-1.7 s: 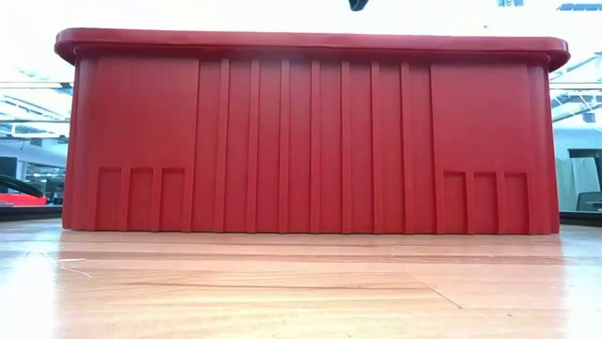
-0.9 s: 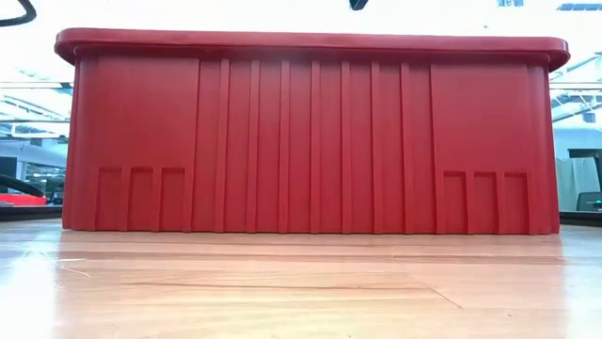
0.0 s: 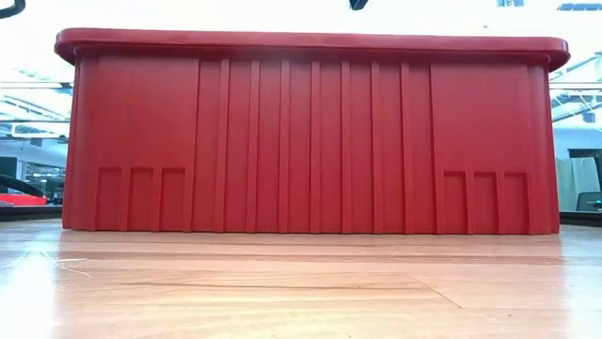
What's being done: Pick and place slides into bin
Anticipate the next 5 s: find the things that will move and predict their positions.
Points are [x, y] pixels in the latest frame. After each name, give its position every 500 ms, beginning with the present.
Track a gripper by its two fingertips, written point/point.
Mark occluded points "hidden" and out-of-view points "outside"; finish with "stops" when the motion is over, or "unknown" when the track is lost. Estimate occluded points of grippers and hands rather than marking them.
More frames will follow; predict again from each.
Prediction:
left gripper: outside outside outside outside outside outside [266, 66]/[255, 76] [277, 93]/[267, 100] [285, 123]/[277, 129] [285, 153]/[278, 157] [282, 165]/[277, 168]
right gripper: outside outside outside outside outside outside [358, 15]/[367, 23] [351, 34]/[356, 44] [344, 53]/[347, 65] [340, 67]/[343, 78] [340, 68]/[343, 79]

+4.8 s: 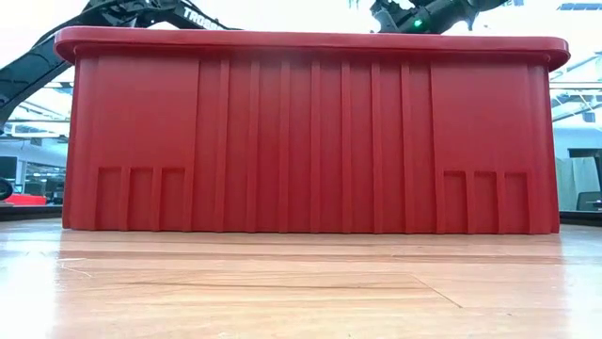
left gripper: [282, 165]/[277, 168] [282, 166]/[277, 169] [282, 168]/[278, 169] [282, 168]/[278, 169] [296, 153]/[293, 154] [304, 127]/[300, 129] [300, 145]/[297, 147] [301, 153]/[297, 154] [293, 158]/[288, 160] [307, 144]/[297, 148] [315, 112]/[305, 116]

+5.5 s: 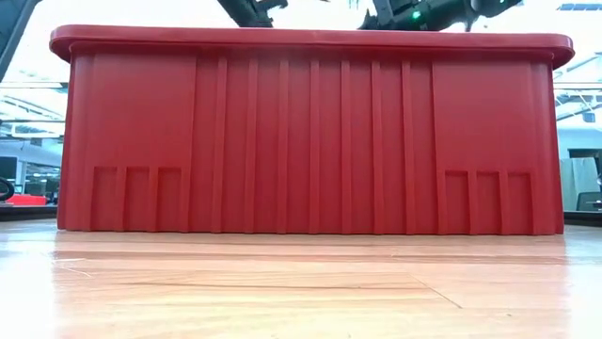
left gripper: [303, 62]/[293, 69] [266, 14]/[256, 2] outside outside outside outside outside outside outside [144, 1]/[128, 0] [139, 4]/[120, 0]
right gripper: [334, 42]/[338, 55] [339, 7]/[341, 20] outside outside outside outside outside outside outside outside outside

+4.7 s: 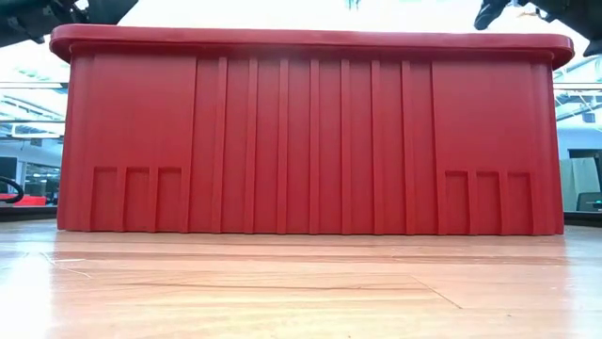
left gripper: [139, 0]/[122, 0] [139, 6]/[119, 0] [136, 7]/[133, 15] [135, 20]/[143, 35] [134, 30]/[142, 43] stops
right gripper: outside outside [478, 0]/[484, 5] [465, 5]/[471, 23] [463, 9]/[455, 32] [467, 9]/[450, 29] stops

